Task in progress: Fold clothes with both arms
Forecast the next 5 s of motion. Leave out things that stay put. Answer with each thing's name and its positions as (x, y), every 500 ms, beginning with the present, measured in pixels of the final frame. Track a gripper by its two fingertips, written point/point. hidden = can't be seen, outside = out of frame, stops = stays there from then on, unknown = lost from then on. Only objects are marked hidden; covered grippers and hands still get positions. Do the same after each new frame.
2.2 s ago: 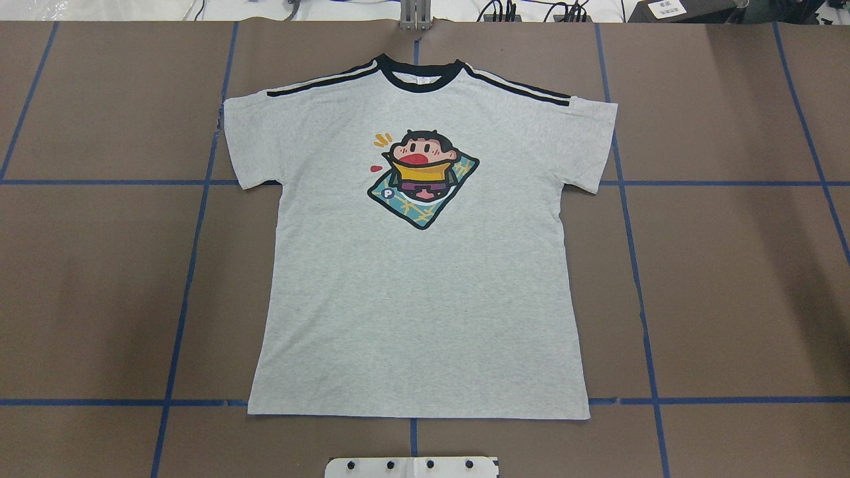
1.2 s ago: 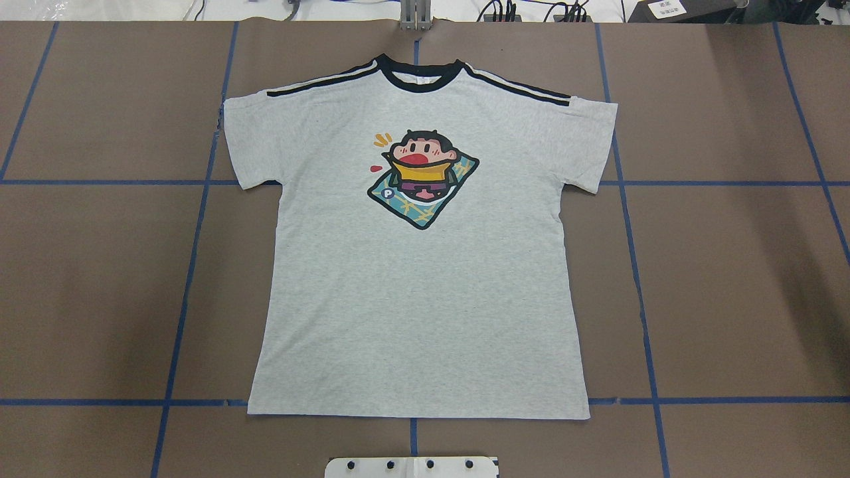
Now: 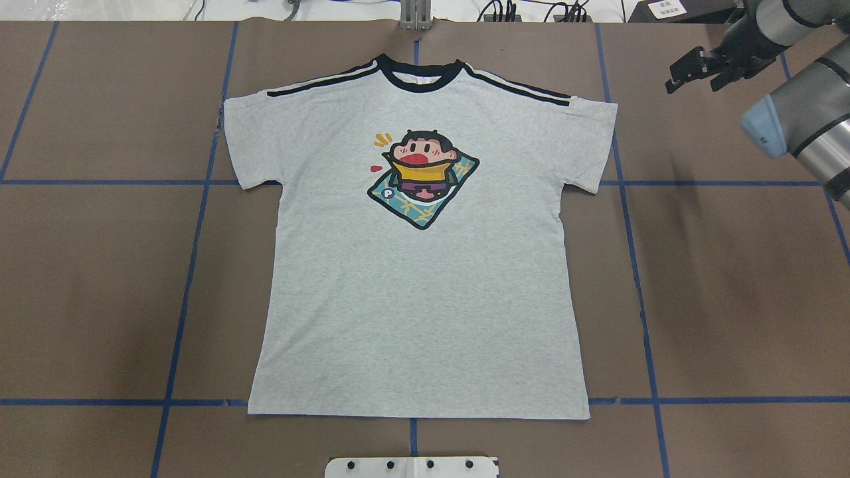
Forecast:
robot's right gripper: (666, 89)/(707, 87) (618, 75)/(656, 80) (608, 91)/(648, 99) (597, 94)/(633, 102) (597, 100)/(625, 106) (604, 103)/(614, 105) (577, 92)/(578, 92) (519, 95)/(519, 95) (511, 76)/(512, 76) (484, 72)/(508, 82) (505, 72)/(545, 92)

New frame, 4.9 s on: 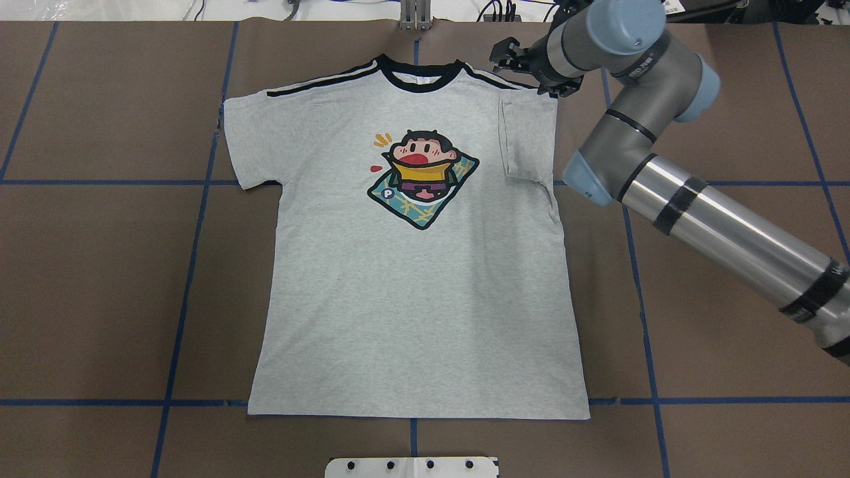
robot's left gripper: outside (93, 114)/(134, 112) (171, 108)/(210, 102) (210, 100)/(245, 97) (221, 106)/(246, 104) (227, 111)/(242, 110) (245, 89)/(246, 89) (281, 84)/(282, 84) (327, 94)/(328, 94) (331, 97)/(333, 97) (335, 99)/(357, 95)
robot's right gripper: (497, 70)/(537, 89) (561, 94)/(601, 116) (610, 96)/(649, 121) (621, 98)/(660, 122) (626, 102)/(665, 124) (627, 102)/(666, 124) (630, 102)/(669, 124) (634, 102)/(674, 123) (632, 103)/(672, 123) (630, 101)/(670, 121) (607, 108)/(650, 128)

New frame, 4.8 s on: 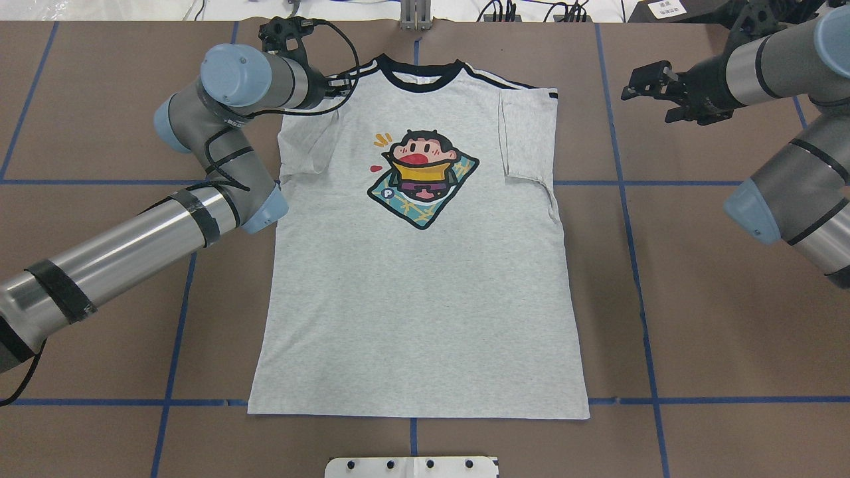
robot's left gripper: (337, 94)/(347, 93) (321, 128)/(348, 124) (272, 182)/(304, 178) (243, 206)/(277, 202) (235, 209)/(272, 206) (234, 210)/(271, 206) (234, 210)/(270, 207) (235, 211)/(271, 207) (234, 212)/(270, 208) (239, 223)/(275, 216) (250, 309)/(287, 293)
robot's right gripper: (622, 97)/(663, 117) (577, 156)/(626, 173) (538, 279)/(590, 304) (532, 366)/(581, 397) (539, 379)/(582, 412) (545, 383)/(588, 416) (554, 386)/(594, 417) (560, 391)/(597, 419) (575, 407)/(584, 415) (580, 412)/(581, 413) (585, 406)/(587, 408)

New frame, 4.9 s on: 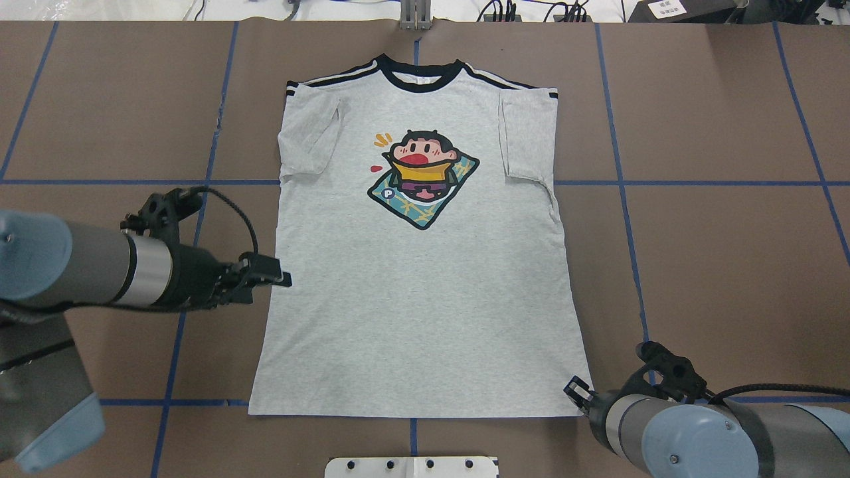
grey printed T-shirt: (418, 247) (418, 247) (418, 247) (418, 247) (418, 247) (418, 247) (419, 251) (416, 266) (416, 269) (417, 248) (420, 207)
robot's left gripper: (255, 294)/(291, 279) (227, 379)/(266, 360) (239, 404)/(274, 384) (238, 419)/(274, 399) (243, 420)/(270, 405) (258, 413)/(259, 413) (255, 417)/(255, 416) (243, 425)/(244, 425) (241, 419)/(242, 419) (253, 322)/(254, 322) (275, 201)/(275, 201)
robot's right gripper: (585, 406)/(587, 408) (583, 406)/(585, 408) (584, 405)/(586, 407) (583, 403)/(585, 405) (582, 401)/(584, 403) (582, 397)/(584, 399) (582, 400)/(584, 401) (586, 421)/(587, 422) (597, 415)/(599, 417) (583, 338)/(585, 339) (566, 219)/(568, 220)

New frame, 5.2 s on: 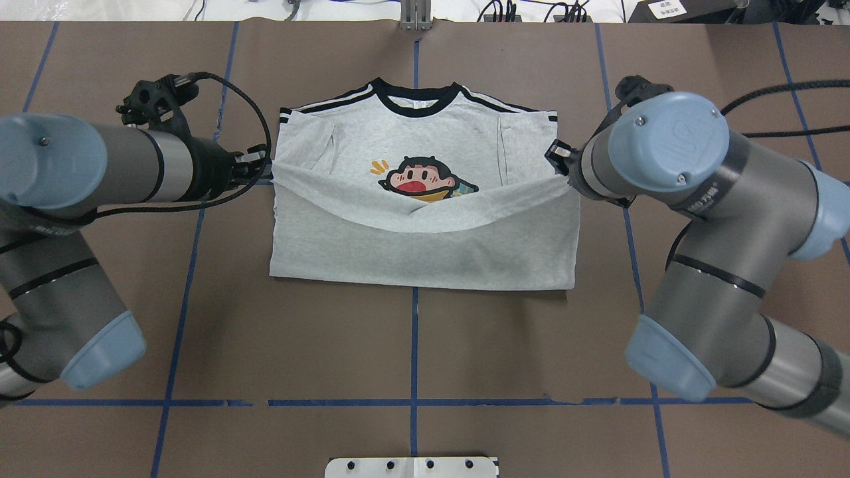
grey printed T-shirt: (422, 191) (423, 182) (417, 176) stops
robot's left gripper: (270, 175)/(271, 175) (270, 129)/(270, 129) (273, 110)/(274, 110) (277, 108)/(277, 108) (273, 106)/(274, 106) (270, 108)/(271, 107) (262, 102)/(277, 96) (253, 97)/(279, 86) stops
robot's right gripper: (573, 182)/(574, 183) (574, 127)/(576, 128) (557, 100)/(558, 101) (561, 98)/(562, 99) (560, 90)/(561, 91) (553, 98)/(554, 98) (539, 94)/(552, 103) (523, 127)/(562, 156) (541, 186)/(578, 218) (543, 213)/(579, 243) (544, 222)/(563, 237)

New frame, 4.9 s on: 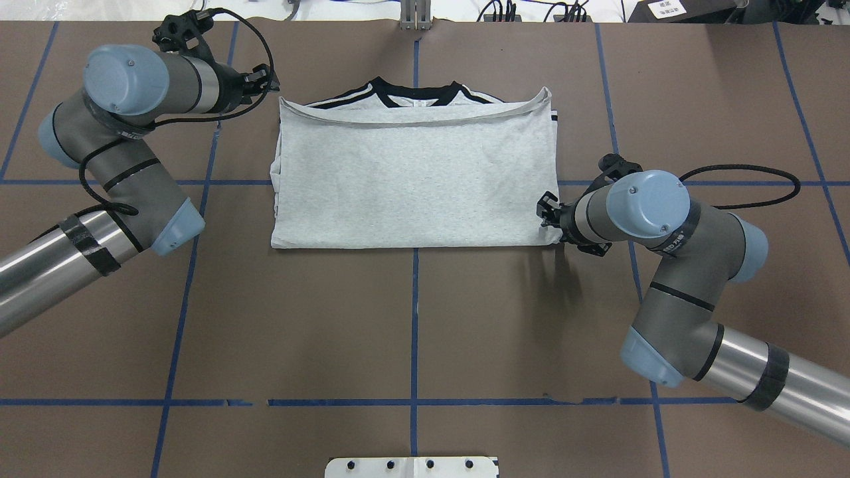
grey printed T-shirt: (417, 170) (417, 174) (428, 197) (447, 240) (466, 283) (483, 323) (483, 323) (483, 323) (483, 323) (481, 320) (470, 311)
robot's left gripper: (252, 99)/(278, 87) (252, 99)/(277, 88) (258, 96)/(283, 85) (255, 116)/(279, 103) (268, 176)/(292, 158) (285, 263)/(314, 240) (292, 306)/(322, 285) (294, 307)/(322, 287) (303, 297)/(328, 281) (303, 292)/(321, 280) (307, 280)/(308, 280)
robot's right gripper: (543, 220)/(566, 239) (547, 227)/(548, 228) (557, 272)/(558, 273) (575, 382)/(576, 383) (575, 437)/(603, 454) (570, 297)/(627, 341) (579, 233)/(634, 271) (578, 228)/(632, 265) (576, 233)/(630, 268) (571, 237)/(625, 272) (564, 237)/(618, 271)

